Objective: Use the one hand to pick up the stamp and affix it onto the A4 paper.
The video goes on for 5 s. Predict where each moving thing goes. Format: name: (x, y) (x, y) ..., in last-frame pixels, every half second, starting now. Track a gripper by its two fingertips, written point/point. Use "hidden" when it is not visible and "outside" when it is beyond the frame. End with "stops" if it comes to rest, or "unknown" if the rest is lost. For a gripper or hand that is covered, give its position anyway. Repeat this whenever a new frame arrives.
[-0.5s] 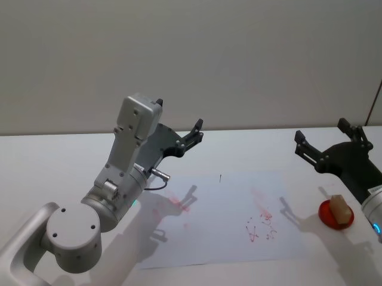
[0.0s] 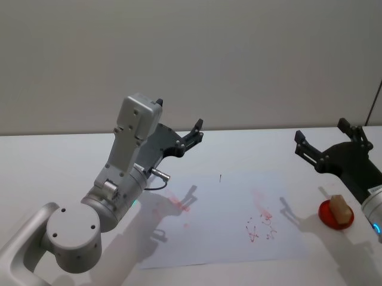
wooden block stamp: (340, 210) (340, 210) (340, 210) (340, 210) (340, 210) (340, 210) (340, 210) (340, 210) (340, 210) (333, 203) (313, 175)
robot's right gripper: (298, 137)/(338, 124) (298, 137)/(338, 124) (302, 142)/(343, 130) (324, 169)/(370, 161) (346, 197)/outside (341, 205)/outside (324, 211)/(365, 205) (322, 214)/(353, 209) (330, 214)/(342, 211) (329, 204)/(338, 202) (308, 177)/(317, 174)

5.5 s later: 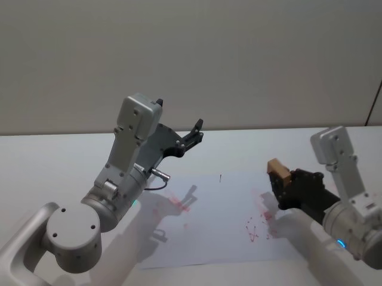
wooden block stamp: (279, 175) (270, 198) (269, 201) (270, 188) (285, 157) (316, 161) (352, 191) (350, 199) (346, 207) (338, 209) (333, 210)
round red ink pad: hidden (341, 214) (341, 215) hidden (341, 214) (341, 214) (341, 214) (341, 214) (340, 215) (335, 216) (332, 216)
robot's right gripper: (274, 177)/(282, 172) (265, 201)/(272, 197) (264, 207)/(271, 204) (264, 197)/(271, 193) (274, 151)/(282, 148) (312, 153)/(321, 150) (344, 193)/(353, 191) (353, 202)/(362, 200) (339, 210)/(347, 208) (327, 213)/(344, 209) (317, 216)/(349, 208)

